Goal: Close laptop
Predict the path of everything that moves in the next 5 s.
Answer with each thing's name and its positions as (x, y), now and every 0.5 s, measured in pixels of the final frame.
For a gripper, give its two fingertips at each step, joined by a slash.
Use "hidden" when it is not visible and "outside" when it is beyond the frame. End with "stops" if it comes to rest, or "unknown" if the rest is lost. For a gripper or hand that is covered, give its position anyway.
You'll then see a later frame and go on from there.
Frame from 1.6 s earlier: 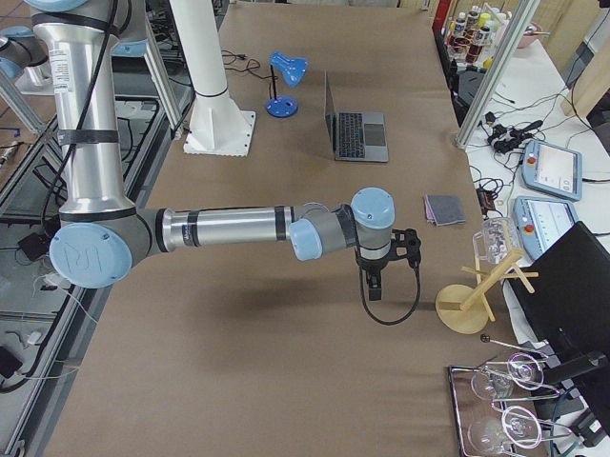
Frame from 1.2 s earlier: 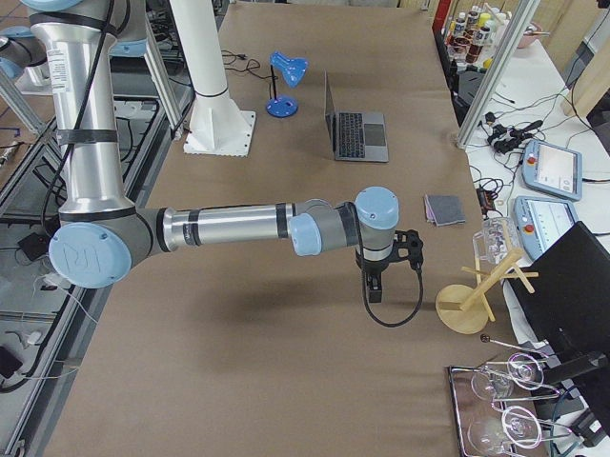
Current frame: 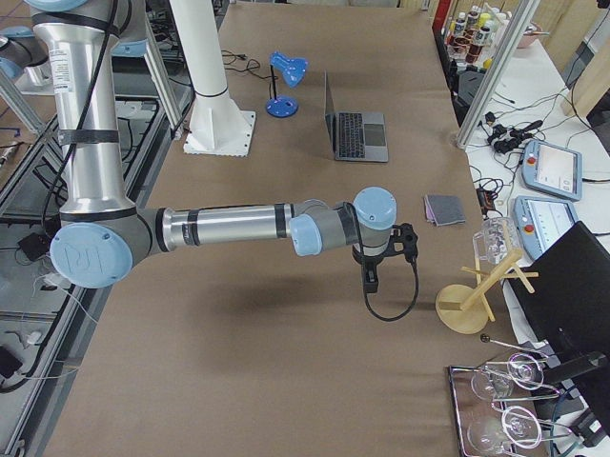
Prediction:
robot's left gripper: outside outside (348, 2)/(349, 5) (341, 34)/(342, 35) (325, 54)/(325, 54) (323, 68)/(323, 68) (322, 72)/(322, 72) (317, 76)/(317, 76) (319, 76)/(319, 76) (342, 79)/(342, 79) (366, 85)/(366, 85)
robot's right gripper: (364, 255)/(368, 286) (361, 223)/(365, 252) (349, 168)/(349, 192) (323, 134)/(322, 138) (309, 119)/(309, 119) (315, 116)/(315, 116) (320, 117)/(320, 117) (322, 116)/(322, 116) (330, 119)/(330, 119) (343, 119)/(343, 119) (359, 122)/(359, 122)

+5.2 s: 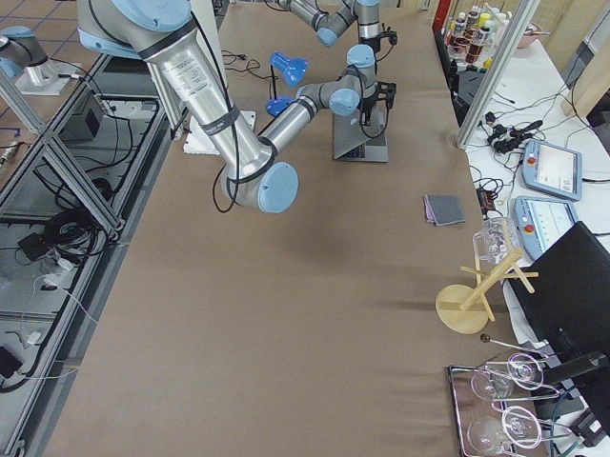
grey laptop: (358, 125) (359, 128) (359, 131) (359, 135) stops
robot's left gripper: (372, 87)/(372, 87) (384, 97)/(384, 97) (385, 104)/(385, 104) (382, 109)/(382, 109) (391, 102)/(391, 102) (389, 91)/(389, 91) (383, 42)/(382, 44) outside/(356, 6) outside stops
robot's right gripper: (367, 125)/(367, 125) (379, 135)/(379, 135) (384, 140)/(384, 140) (382, 143)/(382, 143) (382, 141)/(382, 141) (395, 136)/(395, 136) (411, 168)/(410, 178) (394, 227)/(400, 255) (371, 274)/(380, 305) (364, 284)/(373, 316) (362, 289)/(371, 321)

